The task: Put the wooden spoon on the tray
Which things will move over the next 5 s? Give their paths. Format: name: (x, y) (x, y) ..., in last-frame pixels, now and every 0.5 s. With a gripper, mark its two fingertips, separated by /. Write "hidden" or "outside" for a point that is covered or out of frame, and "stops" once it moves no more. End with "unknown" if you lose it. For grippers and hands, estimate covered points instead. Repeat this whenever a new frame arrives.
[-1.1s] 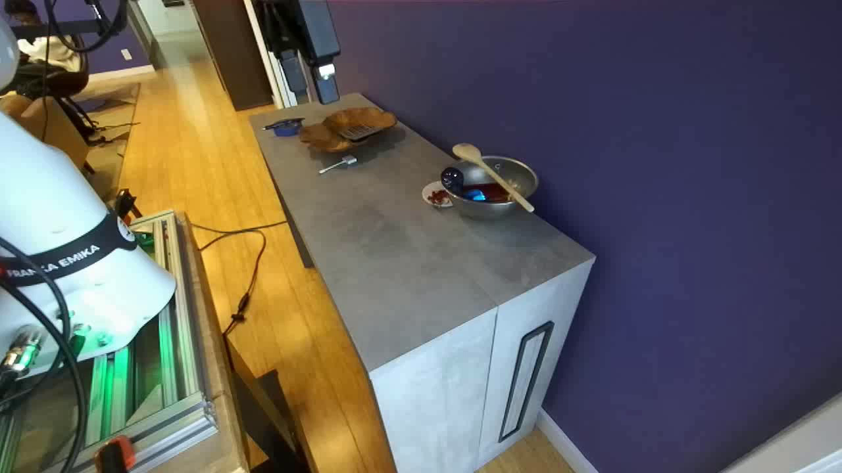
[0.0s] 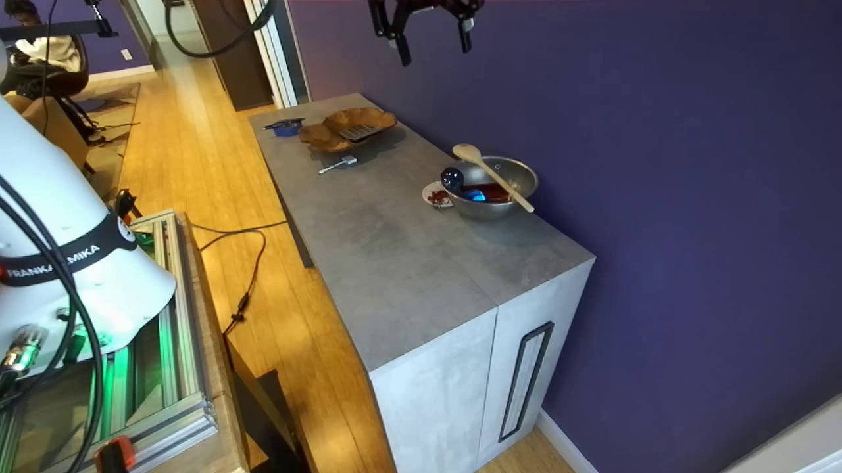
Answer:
wooden spoon: (492, 175) (492, 175) (492, 175) (492, 175) (492, 175) (491, 170) (487, 156) (483, 143) (418, 126) (353, 111) (342, 117)
black robot gripper: (407, 64)/(467, 51) (457, 132)/(509, 118) (455, 150)/(503, 136) (456, 162)/(500, 149) (470, 171)/(507, 160) (479, 173)/(509, 164) (481, 161)/(499, 154) (483, 148)/(490, 144) (416, 131)/(422, 128) (349, 116)/(354, 113) (338, 121)/(344, 119)

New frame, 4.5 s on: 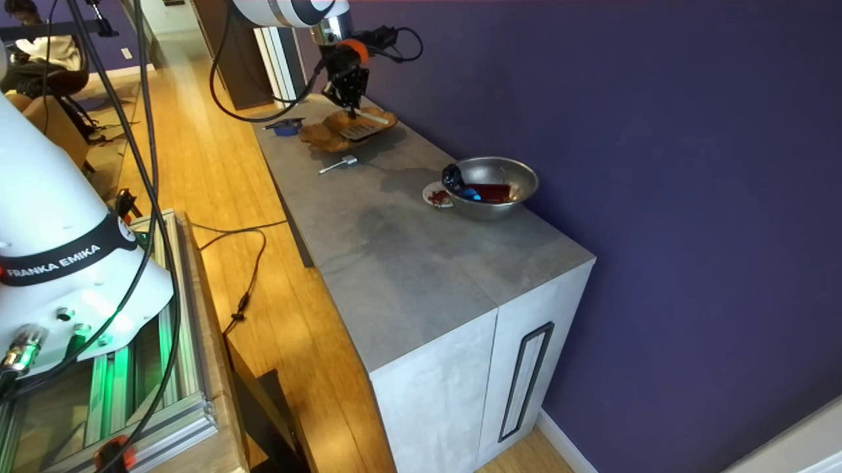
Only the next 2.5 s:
wooden spoon: (354, 110) (343, 116) (331, 122) (323, 127) stops
black robot gripper: (350, 116)/(355, 113) (339, 121)/(344, 118) (328, 126)/(334, 124) (321, 131)/(326, 128) stops

